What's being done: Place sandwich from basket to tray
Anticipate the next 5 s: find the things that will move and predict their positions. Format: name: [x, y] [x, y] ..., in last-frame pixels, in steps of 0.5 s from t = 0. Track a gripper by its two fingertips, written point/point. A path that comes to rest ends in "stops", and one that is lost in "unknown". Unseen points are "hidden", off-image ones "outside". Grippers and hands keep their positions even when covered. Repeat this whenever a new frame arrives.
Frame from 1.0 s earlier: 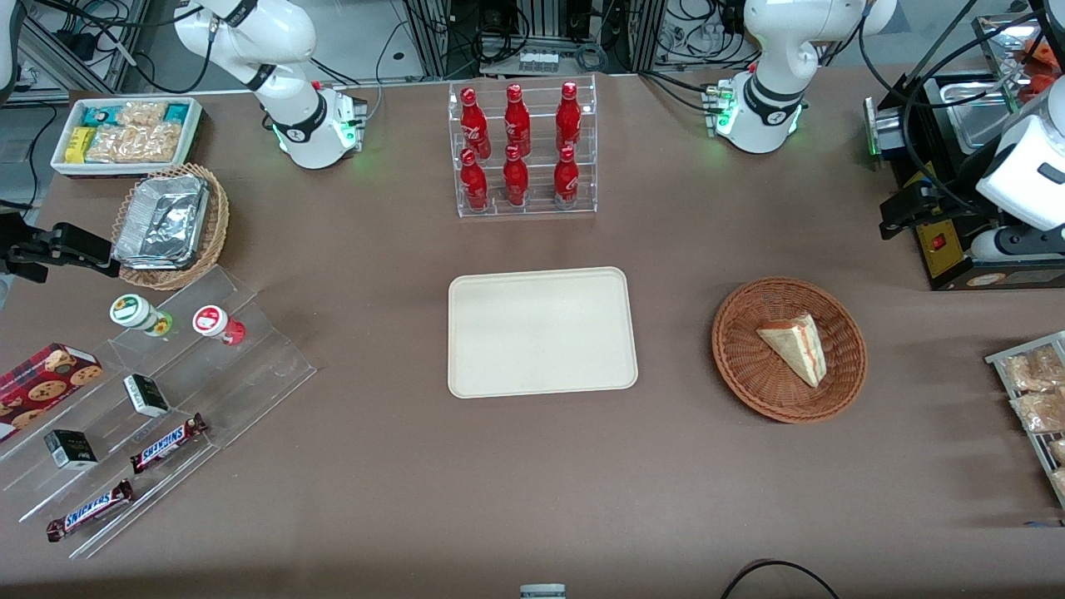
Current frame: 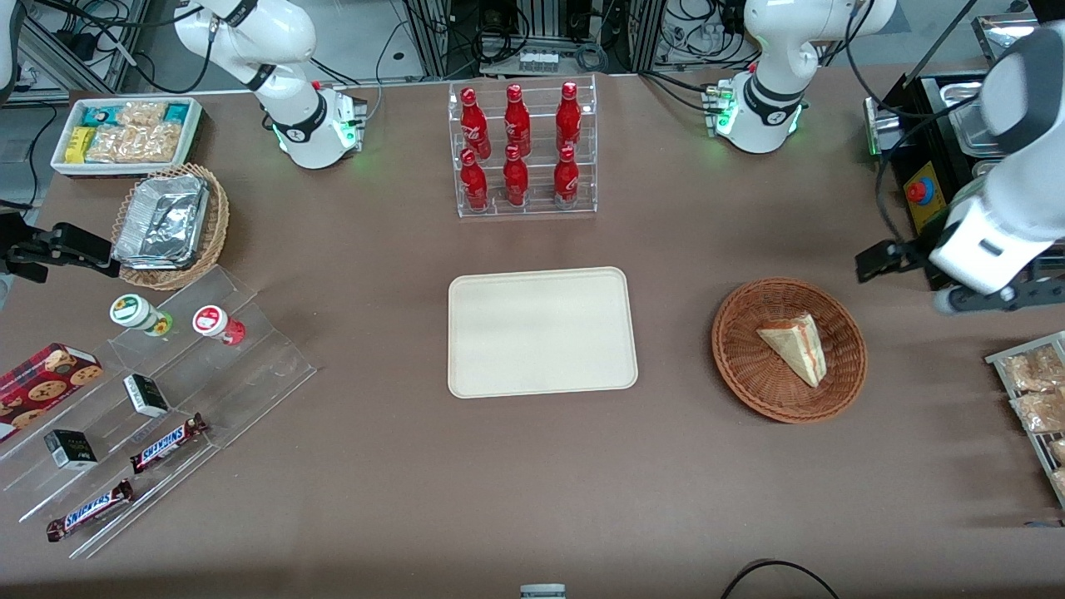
triangular sandwich: [797, 346] [797, 346] [797, 346] [797, 346] [797, 346] [797, 348] [812, 342] [804, 336] [743, 332] [642, 332] [566, 329]
gripper: [861, 277]/[923, 271] [816, 314]/[863, 294] [797, 319]/[837, 294] [787, 332]/[824, 307] [781, 339]/[816, 314] [789, 335]/[806, 322] [808, 327]/[816, 321] [806, 311]/[813, 308] [740, 296]/[749, 293] [639, 290]/[647, 289] [562, 292]/[570, 292]

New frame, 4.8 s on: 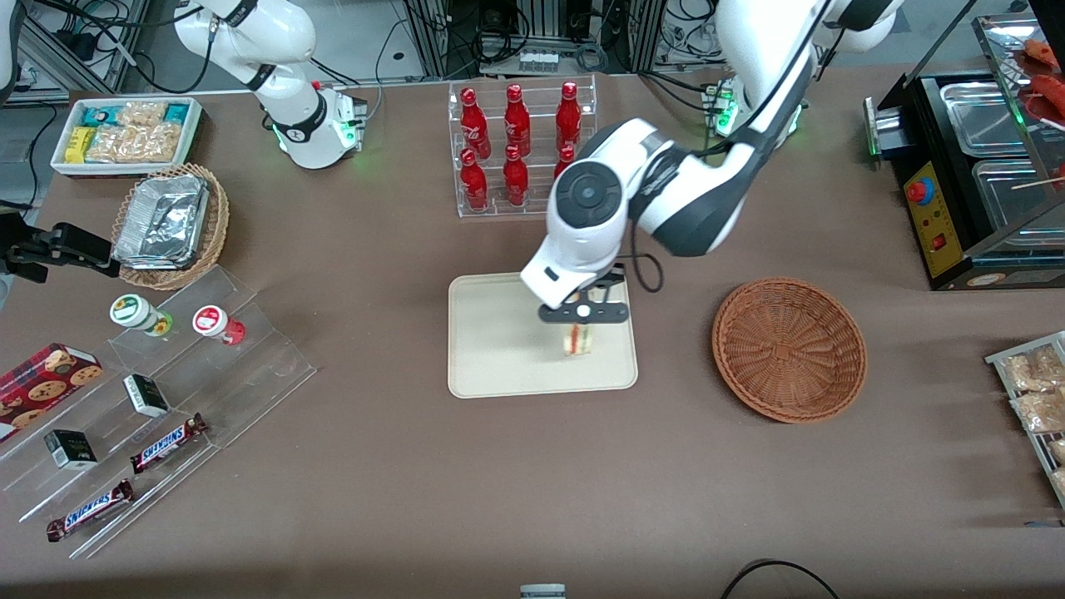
triangular sandwich: [576, 331] [548, 325] [536, 319] stops
gripper: [580, 289]/[588, 289] [546, 294]/[553, 294] [538, 296]/[545, 296] [535, 295]/[542, 294] [525, 296]/[549, 295] [532, 292]/[582, 286] [611, 282]/[667, 266] [695, 280]/[755, 265] [766, 271]/[829, 257] [820, 249]/[886, 236] [849, 234]/[916, 222]

